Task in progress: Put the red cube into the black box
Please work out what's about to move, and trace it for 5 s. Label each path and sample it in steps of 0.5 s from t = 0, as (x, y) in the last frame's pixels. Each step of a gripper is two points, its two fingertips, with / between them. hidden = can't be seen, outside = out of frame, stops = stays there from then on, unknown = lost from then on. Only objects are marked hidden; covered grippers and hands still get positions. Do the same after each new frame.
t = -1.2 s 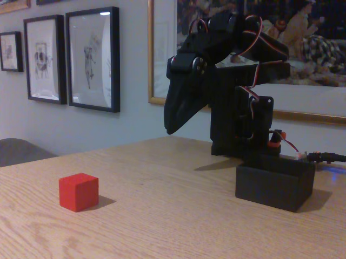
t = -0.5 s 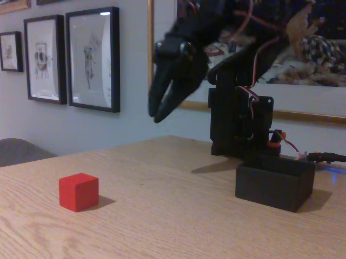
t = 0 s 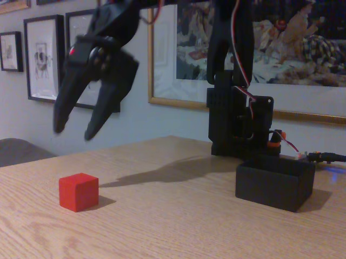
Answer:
red cube: (79, 192) (79, 192) (79, 192) (79, 192) (79, 192) (79, 192) (82, 192) (145, 127) (224, 76) (288, 135) (278, 158)
black robot gripper: (57, 133)/(87, 140) (38, 172)/(77, 169) (45, 187)/(85, 178) (48, 185)/(87, 176) (55, 191)/(93, 182) (61, 196)/(95, 186) (69, 200)/(95, 188) (137, 134)/(154, 125) (222, 81)/(228, 76) (291, 144)/(286, 135) (268, 155)/(266, 147)

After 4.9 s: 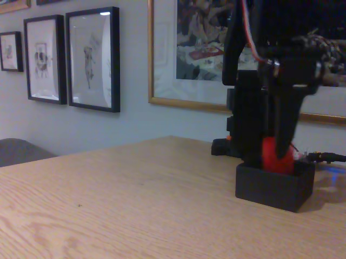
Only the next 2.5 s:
red cube: (278, 155) (279, 168) (279, 181) stops
black robot gripper: (280, 159)/(277, 149) (219, 140)/(220, 138) (158, 121)/(163, 126) (161, 127)/(166, 132) (162, 130)/(167, 135) (163, 131)/(168, 136)

